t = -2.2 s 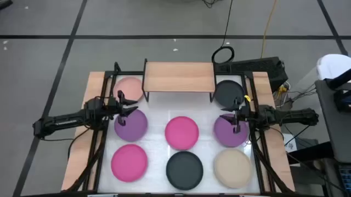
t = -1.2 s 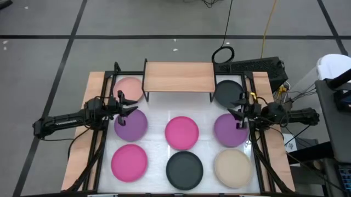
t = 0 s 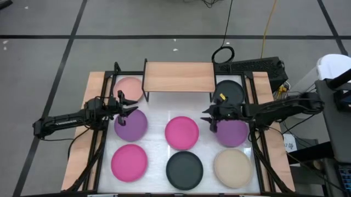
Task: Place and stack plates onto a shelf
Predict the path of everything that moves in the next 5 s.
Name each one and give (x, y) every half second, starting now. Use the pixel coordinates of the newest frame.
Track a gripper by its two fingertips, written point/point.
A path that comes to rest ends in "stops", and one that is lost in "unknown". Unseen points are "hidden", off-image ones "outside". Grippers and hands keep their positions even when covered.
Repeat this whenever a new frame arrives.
hot pink plate: (182, 133) (182, 133) (182, 133) (185, 134) (185, 123) (189, 81) (195, 72) stops
robot's left gripper: (138, 103)/(139, 107) (138, 103)/(139, 107) (138, 103)/(139, 107) (138, 103)/(139, 107) (138, 103)/(139, 107) (138, 103)/(139, 107) (138, 103)/(139, 107) (138, 103)/(139, 107) (138, 103)/(139, 107) (138, 103)/(139, 107) (130, 97)/(130, 101)
robot's right gripper: (200, 118)/(201, 113) (198, 120)/(199, 116) (193, 123)/(195, 119) (193, 121)/(193, 121) (187, 111)/(187, 111) (206, 61)/(206, 60) (206, 63)/(206, 63) (207, 64)/(210, 61) (208, 73)/(211, 68) (209, 92)/(211, 87) (209, 97)/(210, 92)

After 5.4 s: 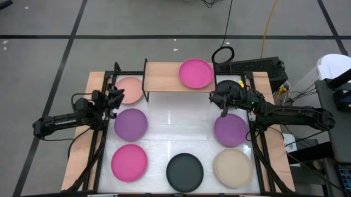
peach plate: (128, 90) (129, 90) (129, 90) (129, 90) (128, 89) (127, 89) (119, 80) (139, 61) (183, 60) (199, 69) (198, 74)
robot's left gripper: (125, 90)/(125, 94) (134, 87)/(137, 90) (133, 100)/(135, 103) (131, 101)/(134, 104) (130, 100)/(133, 103) (129, 102)/(131, 104) (131, 94)/(131, 94) (141, 67)/(141, 67) (187, 82)/(186, 82) (190, 82)/(190, 83) (190, 80)/(189, 84)
robot's right gripper: (209, 97)/(211, 92) (209, 98)/(210, 93) (210, 101)/(210, 95) (210, 101)/(210, 96) (210, 101)/(210, 96) (210, 101)/(210, 96) (210, 101)/(210, 96) (215, 103)/(214, 97) (228, 104)/(226, 98) stops

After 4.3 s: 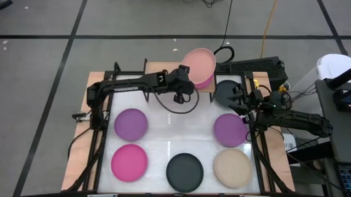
peach plate: (199, 66) (199, 74) (197, 73) stops
robot's left gripper: (191, 83)/(191, 83) (190, 83)/(190, 85) (187, 73)/(187, 80) (171, 81)/(174, 89) (164, 90)/(167, 98) stops
robot's right gripper: (227, 104)/(225, 98) (227, 104)/(225, 98) (225, 105)/(223, 99) (217, 101)/(218, 96) (213, 100)/(214, 94) (211, 93)/(213, 87) (219, 99)/(222, 94) (221, 107)/(224, 103) (222, 105)/(225, 101) (223, 106)/(225, 104) (222, 98)/(222, 98)

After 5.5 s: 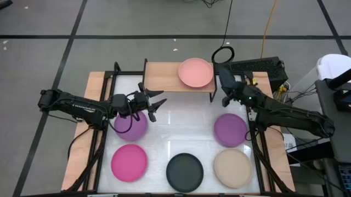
dark grey plate: (228, 80) (216, 77) (204, 74) (197, 72) stops
purple plate: (131, 125) (131, 125) (131, 125) (131, 125) (131, 125) (131, 125) (130, 124) (130, 124) (129, 124) (133, 120) (155, 116)
robot's left gripper: (164, 92)/(167, 99) (164, 90)/(167, 97) (164, 91)/(167, 98) (164, 91)/(167, 98) (170, 109)/(171, 117) (177, 140)/(176, 146) (156, 128)/(157, 135) (144, 127)/(147, 132) (140, 128)/(144, 133) (142, 130)/(142, 130) (155, 130)/(155, 130)
robot's right gripper: (221, 86)/(221, 86) (205, 79)/(205, 79) (194, 82)/(195, 81) (197, 85)/(199, 80) (202, 101)/(204, 95) (211, 105)/(213, 99) (212, 108)/(214, 102) stops

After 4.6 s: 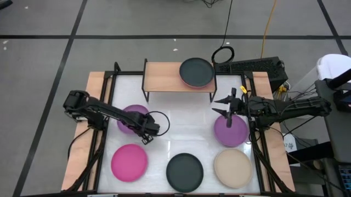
purple plate: (133, 119) (160, 115) (172, 110) (176, 103) (180, 85) (187, 72) (196, 68) (197, 70) stops
robot's left gripper: (142, 130)/(142, 130) (160, 130)/(160, 130) (168, 125)/(168, 125) (172, 121)/(172, 121) (177, 103)/(177, 104) (182, 87)/(182, 87) (189, 82)/(189, 82) (191, 79)/(191, 83) (188, 76)/(188, 85) (177, 82)/(178, 92) (165, 97)/(167, 106)

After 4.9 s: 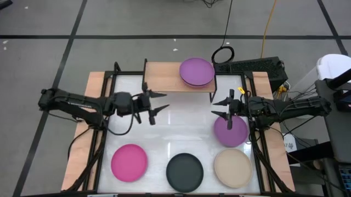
purple plate: (231, 130) (231, 130) (231, 130) (232, 130) (232, 130) (231, 125) (225, 119) (212, 122) (201, 99) (198, 71) (197, 67)
robot's right gripper: (212, 111)/(212, 105) (209, 111)/(210, 105) (213, 121)/(213, 116) (213, 129)/(214, 124) (214, 131)/(216, 127) (215, 133)/(217, 128) (216, 131)/(216, 131) (212, 133)/(212, 133) (209, 112)/(209, 112) (195, 83)/(195, 83) (195, 80)/(195, 79)

